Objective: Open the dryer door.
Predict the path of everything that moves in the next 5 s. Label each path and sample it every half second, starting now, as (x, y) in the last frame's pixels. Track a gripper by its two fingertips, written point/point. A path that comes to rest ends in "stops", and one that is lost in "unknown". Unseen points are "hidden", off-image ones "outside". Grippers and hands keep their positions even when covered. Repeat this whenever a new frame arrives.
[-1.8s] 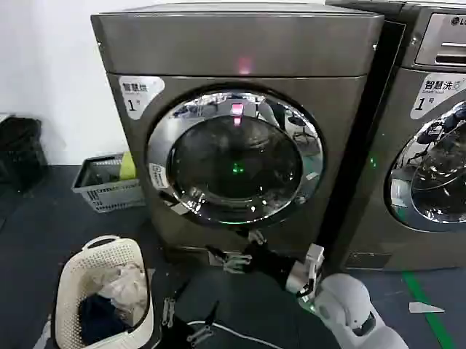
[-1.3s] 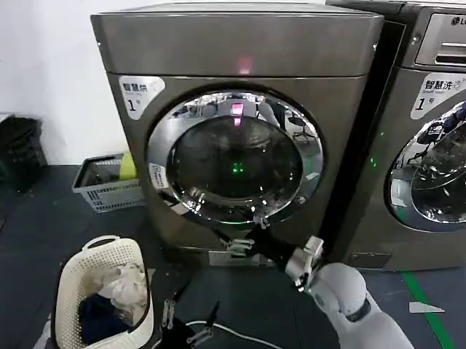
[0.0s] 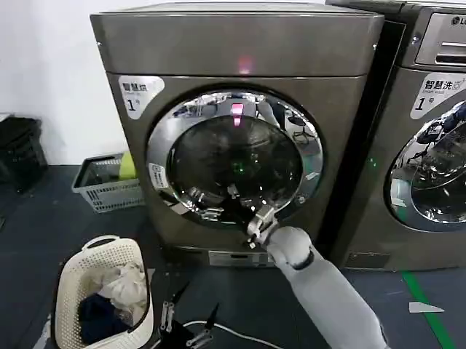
round chrome-rimmed dryer door: (234, 157) (234, 157) (234, 157) (234, 157) (233, 160) (231, 167) (230, 178) (232, 192) (241, 206) (252, 219) (266, 233)
left gripper: (189, 281)/(219, 303) (187, 283)/(217, 304) (185, 285)/(215, 305) (182, 284)/(212, 304) (180, 283)/(209, 304) (169, 284)/(201, 304) (127, 278)/(159, 301) (88, 262)/(122, 281) (98, 244)/(133, 264) (134, 227)/(167, 256) (181, 228)/(208, 255)
right gripper: (180, 203)/(214, 181) (170, 198)/(203, 180) (160, 192)/(193, 179) (157, 191)/(182, 176) (152, 203)/(172, 180) (152, 224)/(166, 193) (164, 250)/(171, 211) (178, 275)/(179, 232) (217, 287)/(224, 244) (274, 290)/(295, 247) outside

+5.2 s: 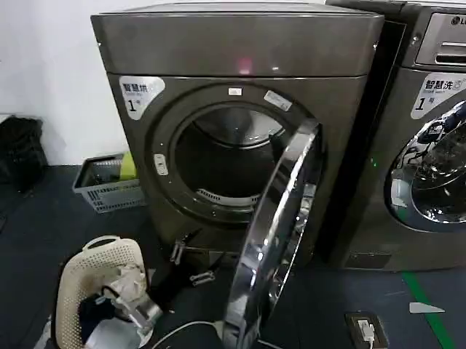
round chrome-rimmed dryer door: (273, 237) (292, 242) (339, 245) (387, 235) (405, 217) (408, 209) (408, 206) stops
left gripper: (201, 229)/(225, 252) (231, 231)/(255, 259) (270, 231)/(294, 261) (313, 227)/(336, 259) (343, 222)/(366, 256) (350, 221)/(373, 254) (347, 222)/(371, 254) (344, 223)/(369, 254) (304, 236)/(322, 268) (256, 252)/(265, 286) (216, 261)/(223, 286)

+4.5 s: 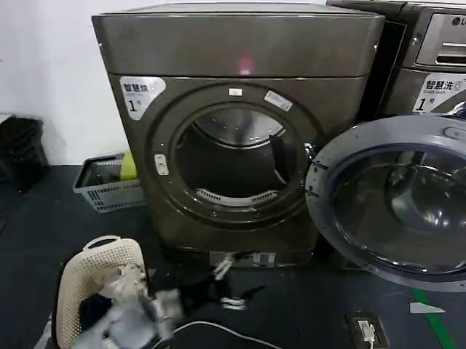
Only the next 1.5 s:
left gripper: (256, 252)/(265, 286) (216, 261)/(223, 286) (175, 271)/(180, 285) (135, 281)/(138, 284)

